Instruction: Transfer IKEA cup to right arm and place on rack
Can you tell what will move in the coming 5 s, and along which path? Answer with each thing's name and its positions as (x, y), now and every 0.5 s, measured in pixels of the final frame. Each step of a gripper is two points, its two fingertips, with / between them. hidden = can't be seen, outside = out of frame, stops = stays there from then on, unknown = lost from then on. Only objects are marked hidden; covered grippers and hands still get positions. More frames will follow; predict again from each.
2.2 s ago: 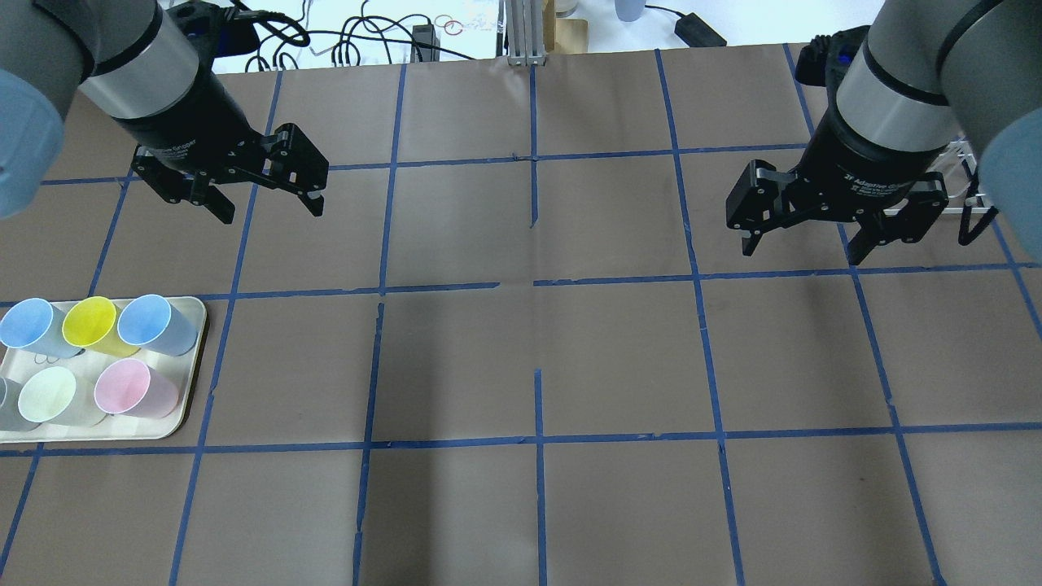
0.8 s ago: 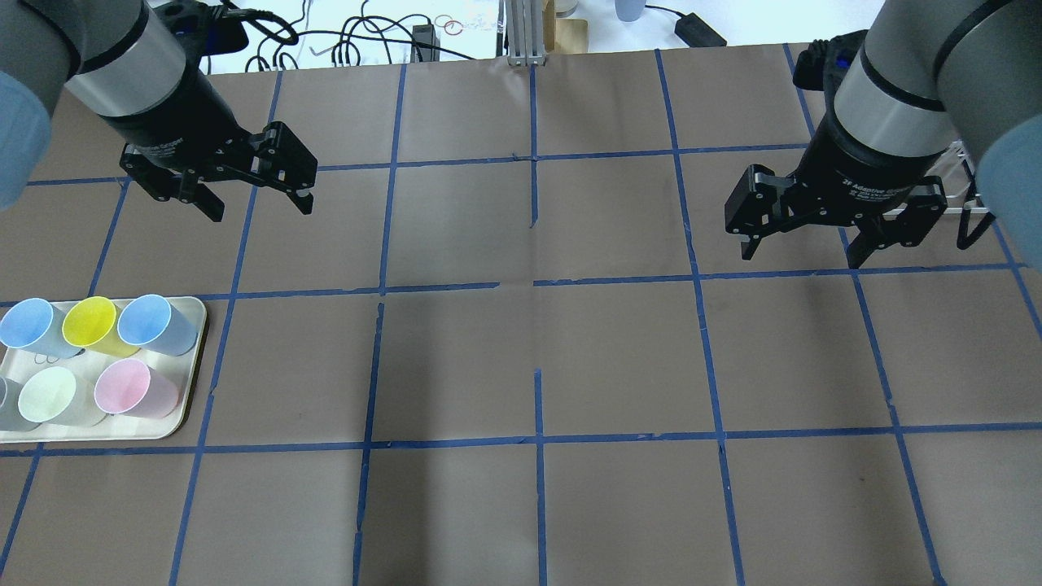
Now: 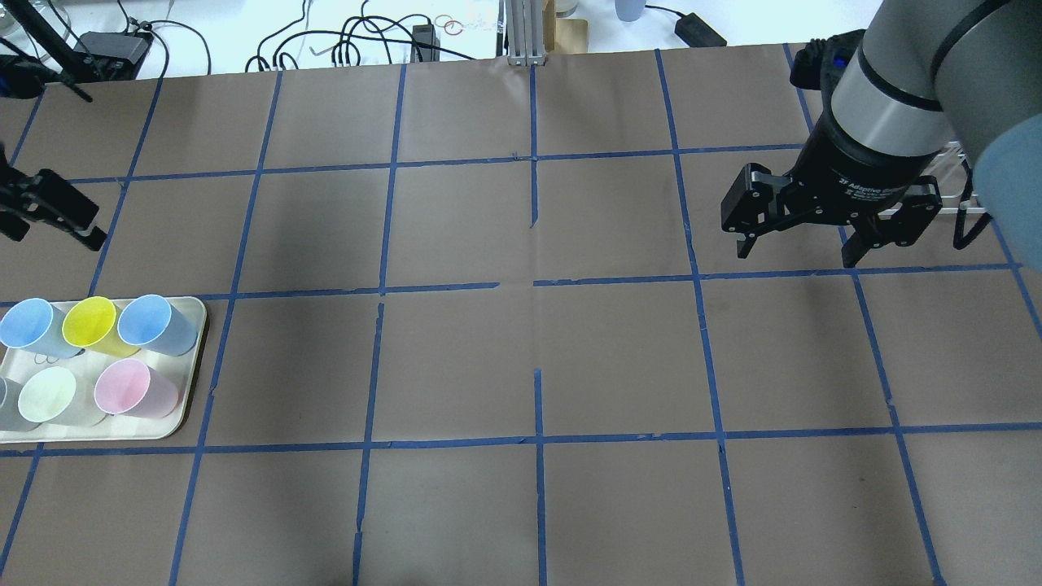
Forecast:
white plastic cup: (3, 405) (3, 405) (3, 405) (3, 405) (3, 405) (3, 405) (3, 401) (1, 384) (0, 344) (36, 295) (155, 244)
robot's left gripper: (25, 232)/(98, 241) outside/(15, 289) outside outside outside outside outside outside outside outside (143, 261)/(143, 260)
robot's right gripper: (747, 250)/(842, 259) (736, 238)/(830, 248) (707, 237)/(799, 252) (621, 217)/(700, 250) (593, 181)/(661, 225) (603, 169)/(664, 216) (583, 140)/(636, 197) (558, 73)/(594, 150) (588, 28)/(595, 118) (571, 26)/(574, 118) (530, 67)/(543, 148)

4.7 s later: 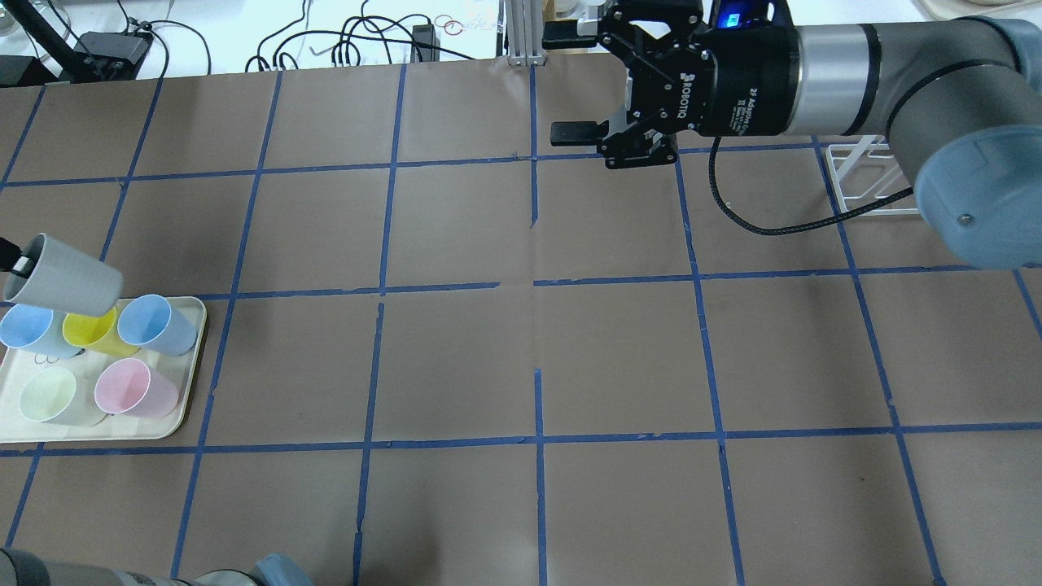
white plastic cup: (67, 277) (209, 224) (298, 187) (381, 152) (458, 121) (487, 116) (490, 116) (493, 108) (496, 100) (500, 92) (560, 52)
robot's left gripper: (43, 281)/(44, 281) (207, 242)/(207, 241) (355, 208)/(355, 206) (440, 163)/(440, 161) (457, 153)/(457, 151) (485, 148)/(485, 145) (489, 148)/(489, 146) (489, 146)/(488, 144) (489, 158)/(486, 129) (474, 168)/(463, 87) (454, 155)/(447, 65)
robot's right gripper: (545, 40)/(553, 130) (530, 73)/(543, 152) (526, 76)/(538, 158) (520, 73)/(531, 157) (522, 73)/(531, 156) (520, 59)/(526, 148) (516, 61)/(522, 148) (509, 72)/(514, 139) (509, 71)/(514, 135) (522, 55)/(526, 119) (587, 8)/(584, 76)

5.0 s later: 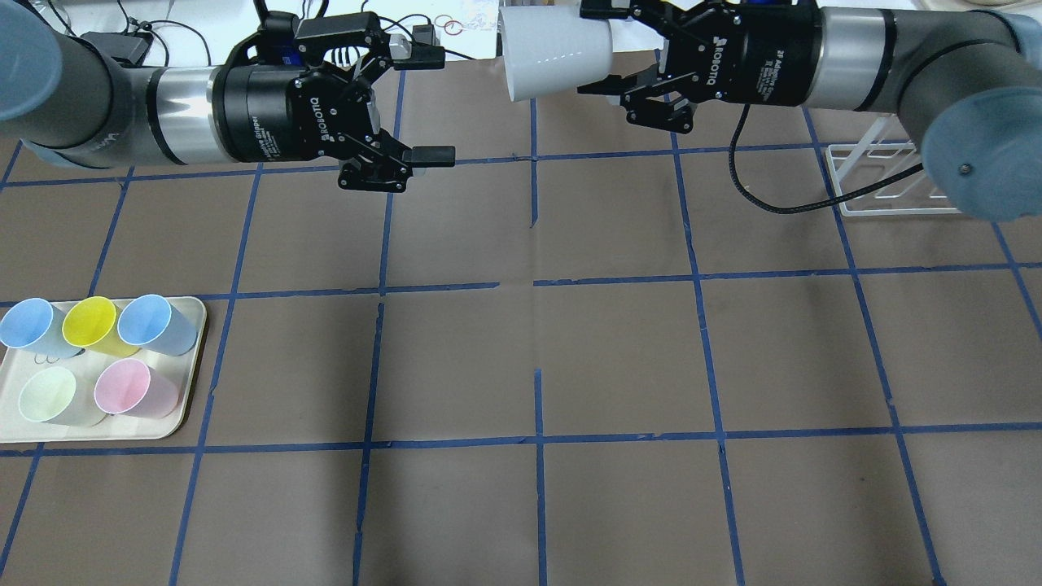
white plastic cup: (555, 50) (623, 78) (695, 120) (786, 177) (872, 169) (925, 155) (935, 149) (945, 144) (944, 143) (937, 149) (926, 159)
robot's left gripper: (458, 153)/(449, 63) (375, 211)/(402, 154) (291, 242)/(359, 216) (238, 253)/(321, 241) (232, 242)/(314, 229) (254, 221)/(338, 208) (259, 199)/(343, 185) stops
robot's right gripper: (581, 12)/(579, 79) (656, 6)/(655, 70) (704, 89)/(729, 132) (781, 148)/(825, 170) (864, 153)/(917, 149) (924, 130)/(979, 121) (932, 119)/(985, 113) (942, 122)/(993, 115) (938, 123)/(987, 116) (932, 128)/(981, 123) (918, 144)/(964, 140)

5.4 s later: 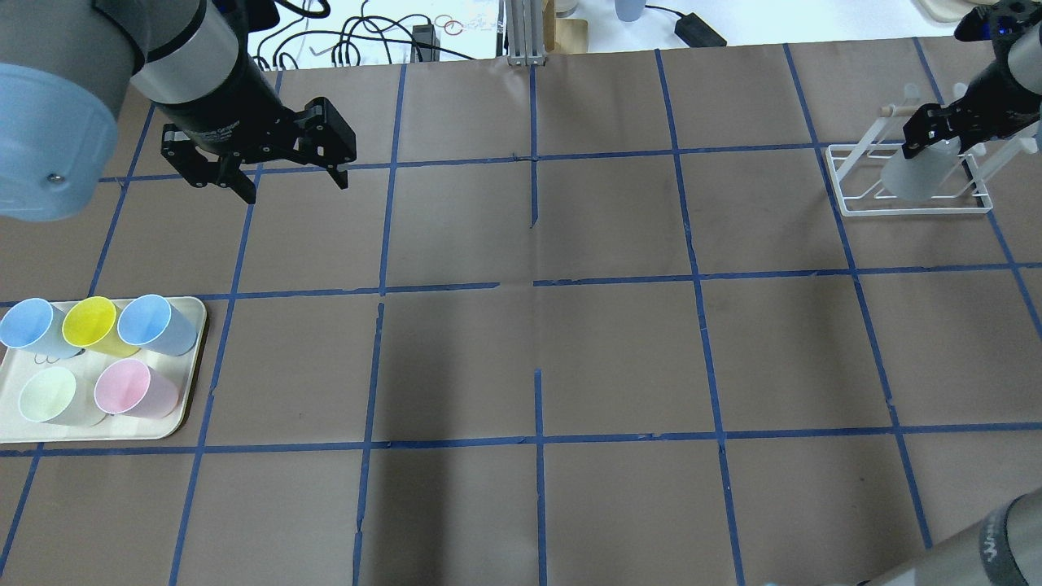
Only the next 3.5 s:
robot's right gripper: (913, 150)/(958, 146) (904, 152)/(966, 147) (918, 145)/(986, 139) (934, 157)/(1013, 154) (897, 178)/(991, 181) (791, 202)/(886, 203) (764, 221)/(858, 220) (760, 223)/(853, 222)

